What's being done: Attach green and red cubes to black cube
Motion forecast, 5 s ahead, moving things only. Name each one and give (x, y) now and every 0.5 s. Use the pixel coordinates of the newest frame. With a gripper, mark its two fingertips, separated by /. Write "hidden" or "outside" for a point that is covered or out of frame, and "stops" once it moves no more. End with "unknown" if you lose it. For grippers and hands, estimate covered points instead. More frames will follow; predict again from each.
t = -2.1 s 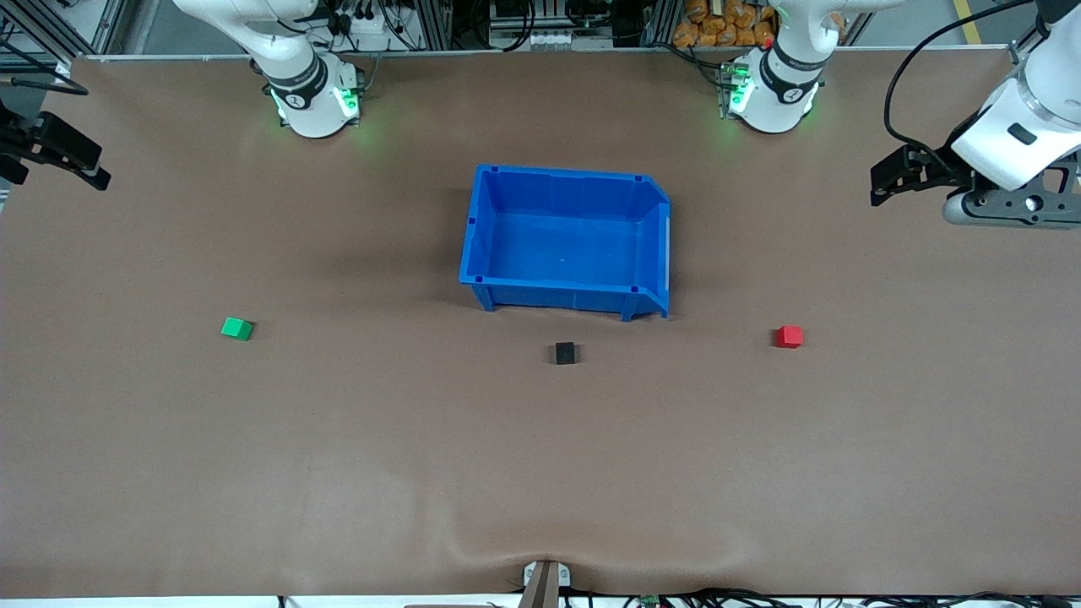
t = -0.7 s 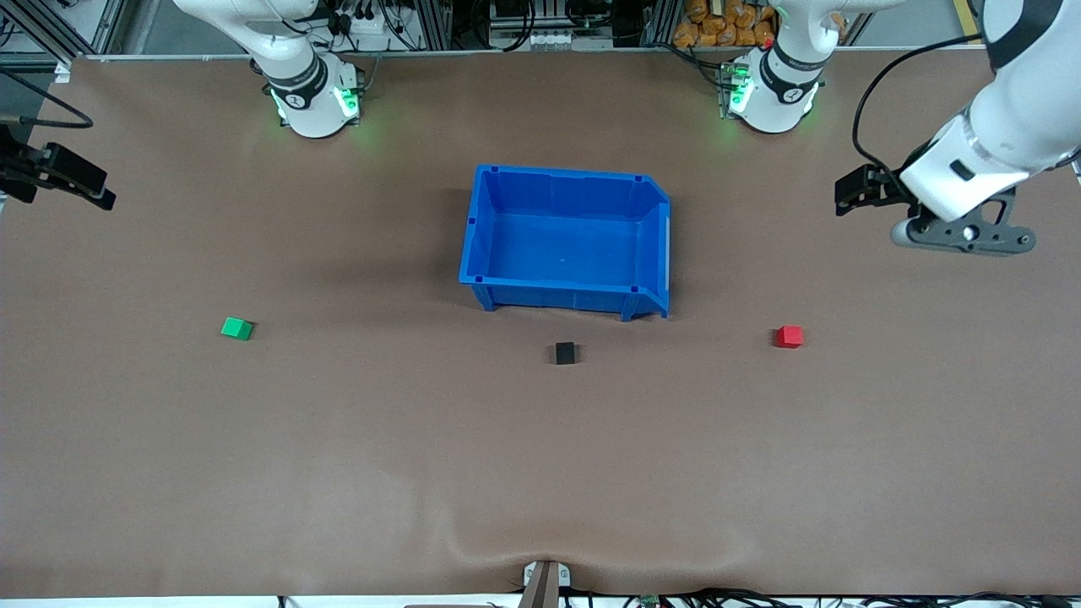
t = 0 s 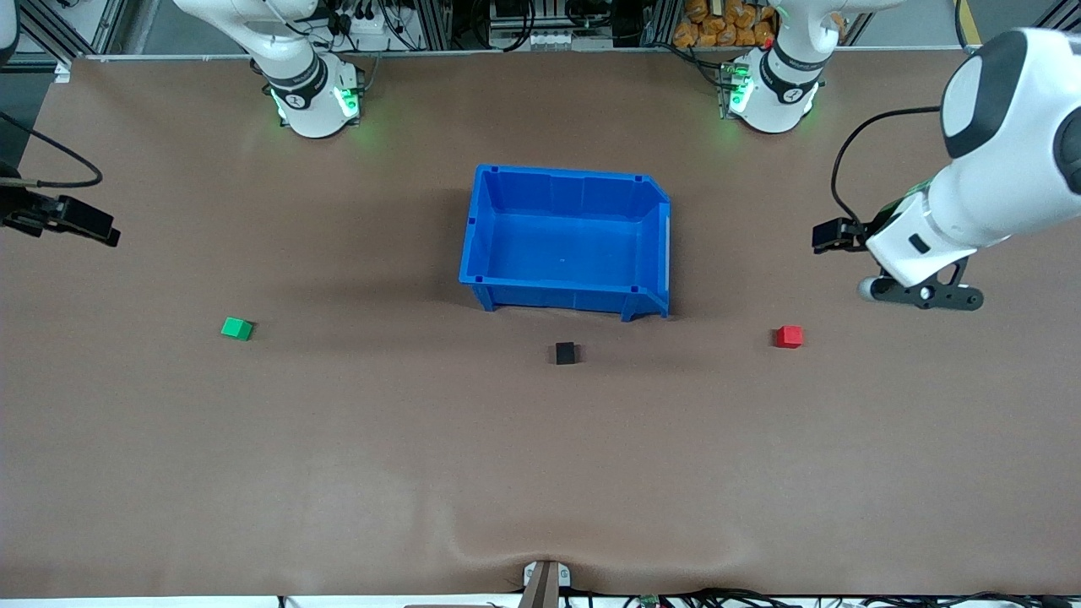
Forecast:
red cube: (789, 336) (789, 336) (789, 336) (789, 336) (789, 336) (789, 336) (789, 336) (789, 336) (789, 337) (789, 345) (772, 357)
robot's left gripper: (821, 254)/(883, 260) (794, 289)/(851, 296) (775, 307)/(828, 314) (773, 320)/(821, 326) (775, 338)/(821, 344) (771, 339)/(816, 344) (769, 339)/(813, 345) (770, 341)/(814, 346) (776, 343)/(803, 346) (784, 355)/(802, 354) (776, 367)/(793, 359)
robot's right gripper: (45, 231)/(115, 239) (47, 255)/(113, 266) (58, 277)/(118, 290) (72, 291)/(128, 305) (88, 306)/(140, 320) (118, 324)/(166, 338) (146, 332)/(190, 346) (179, 334)/(220, 346) (205, 329)/(241, 338) (218, 331)/(244, 338) (226, 333)/(246, 339)

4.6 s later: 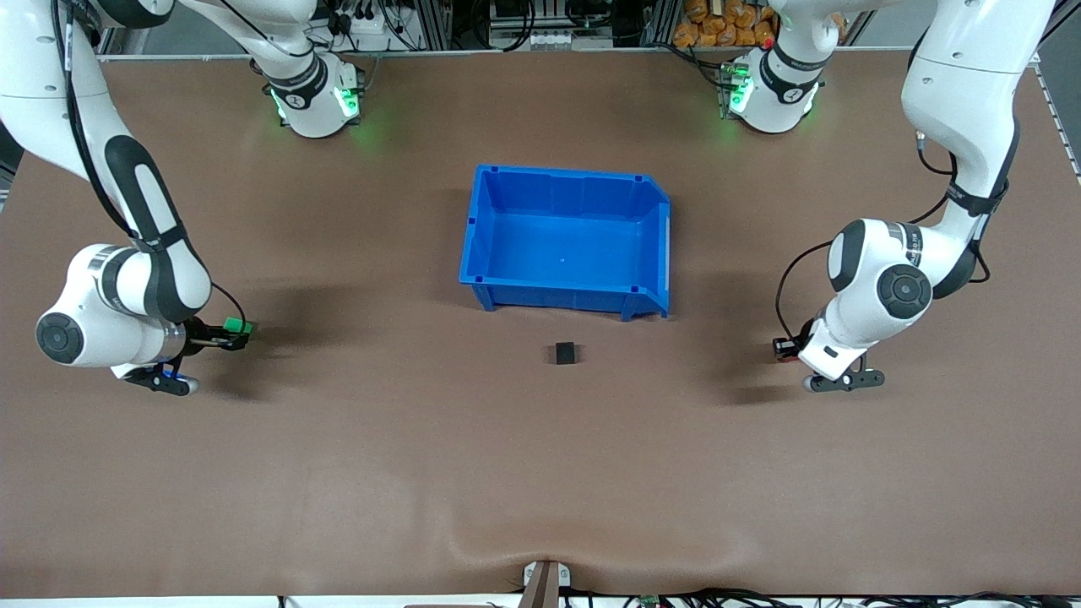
green cube: (238, 329) (238, 329) (229, 333) (220, 336) (240, 340) (270, 343) (299, 346) (332, 359) (367, 378) (396, 385) (424, 391)
red cube: (787, 348) (767, 360) (716, 364) (665, 366) (615, 356) (606, 355) (596, 354) (590, 353) (586, 353) (580, 358) (575, 363)
robot's left gripper: (784, 359)/(802, 357) (768, 372)/(784, 362) (725, 389)/(734, 372) (668, 377)/(673, 358) (618, 365)/(620, 346) (605, 364)/(607, 345) (603, 358)/(604, 340) (594, 350)/(594, 332) (590, 352)/(590, 334) (580, 361)/(581, 343) (579, 371)/(579, 353)
robot's right gripper: (220, 331)/(244, 338) (228, 334)/(244, 338) (222, 334)/(238, 339) (210, 337)/(226, 345) (230, 340)/(244, 352) (257, 343)/(270, 357) (291, 343)/(300, 360) (322, 353)/(328, 373) (361, 371)/(362, 392) (395, 385)/(392, 407) (421, 382)/(417, 404)

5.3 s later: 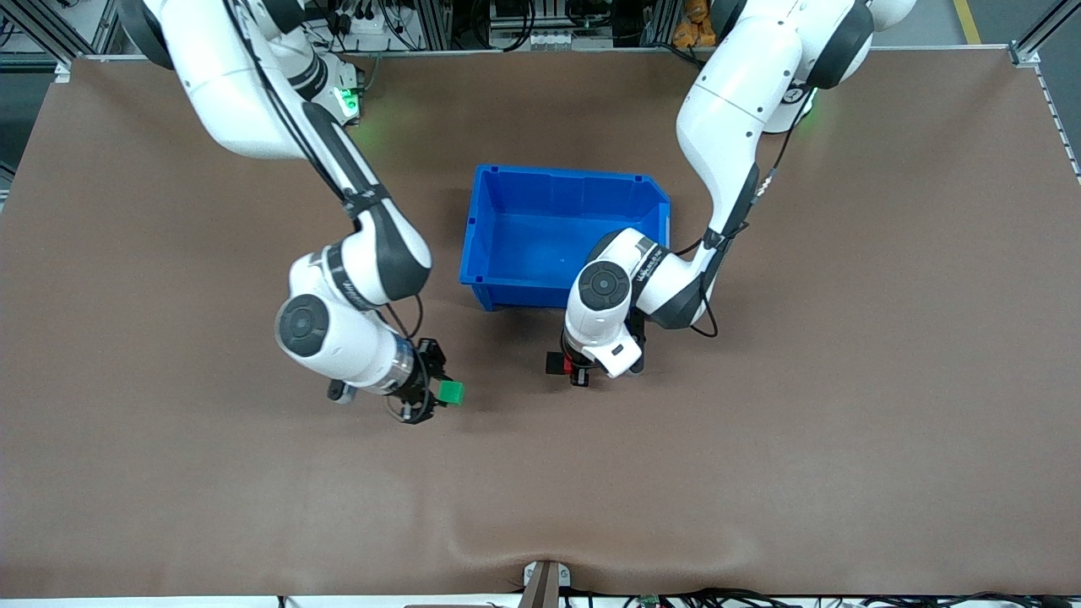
green cube: (449, 392) (484, 388) (504, 377) (519, 366) (532, 360) stops
robot's left gripper: (578, 372)/(579, 353) (581, 391)/(584, 351) (610, 393)/(621, 347) (678, 402)/(697, 355) (728, 375)/(757, 334) (773, 349)/(812, 318) (809, 323)/(857, 304) (841, 279)/(900, 275) (877, 244)/(945, 244) (888, 221)/(959, 225) (900, 210)/(972, 217)
robot's right gripper: (446, 382)/(441, 403) (482, 381)/(477, 401) (506, 364)/(501, 383) (516, 356)/(511, 375) (528, 350)/(524, 368) (532, 350)/(528, 369) (530, 346)/(521, 388) (507, 371)/(495, 417) (475, 388)/(461, 438) (422, 386)/(413, 439) (328, 360)/(332, 417)

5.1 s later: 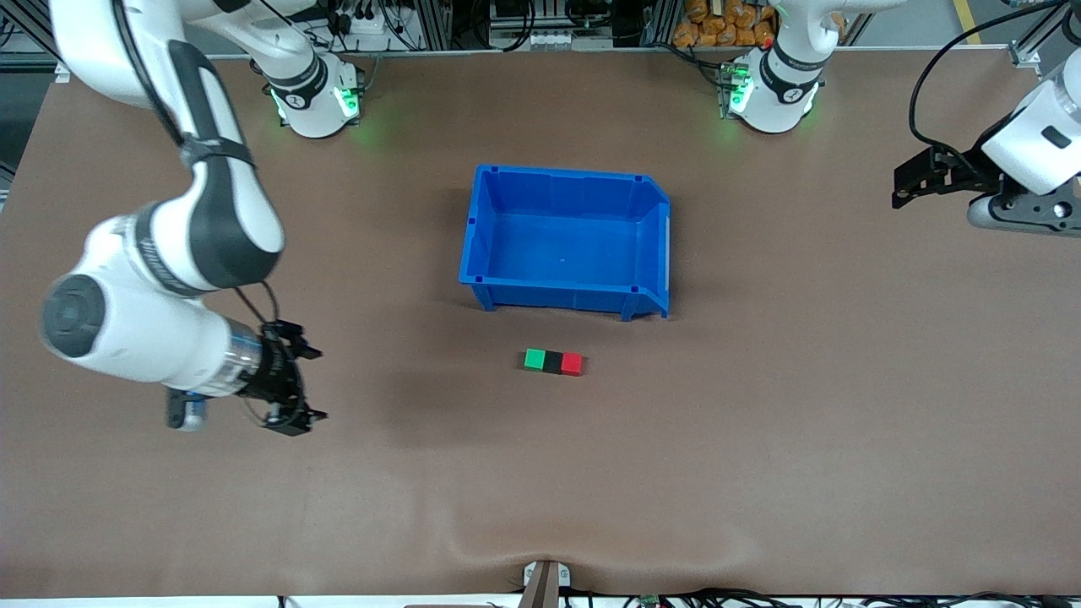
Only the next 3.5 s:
robot's right gripper: (317, 358)/(322, 415) (239, 340)/(258, 392) (148, 291)/(185, 331) (45, 243)/(95, 269) outside/(50, 195) outside/(26, 153) outside/(39, 154) unknown

